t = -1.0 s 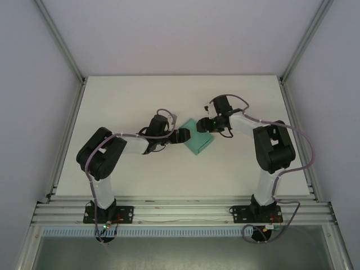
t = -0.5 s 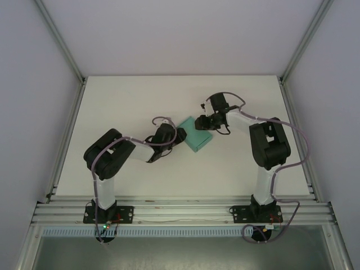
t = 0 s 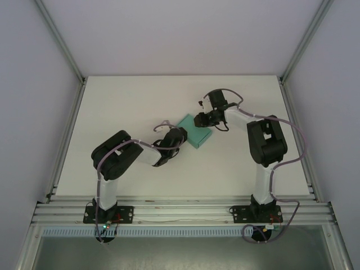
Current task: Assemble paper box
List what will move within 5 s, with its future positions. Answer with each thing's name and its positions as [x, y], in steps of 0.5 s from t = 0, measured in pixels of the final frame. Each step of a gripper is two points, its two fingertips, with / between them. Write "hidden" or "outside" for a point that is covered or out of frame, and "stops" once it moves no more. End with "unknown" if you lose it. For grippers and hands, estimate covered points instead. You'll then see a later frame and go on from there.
robot's left gripper: [184, 132]/[187, 130] [186, 137]/[191, 133] [188, 138]/[197, 132] [192, 142]/[201, 136] [199, 141]/[200, 140] [199, 140]/[201, 139] [197, 146]/[208, 142] [189, 144]/[206, 139] [112, 124]/[130, 114] [96, 130]/[115, 124] [102, 125]/[121, 122]
robot's right gripper: [192, 124]/[195, 122] [191, 123]/[194, 121] [191, 123]/[194, 121] [191, 123]/[193, 122] [191, 122]/[193, 121] [192, 121]/[194, 120] [190, 123]/[194, 121] [189, 123]/[203, 117] [219, 117]/[238, 113] [237, 131]/[257, 130] [244, 122]/[264, 124]

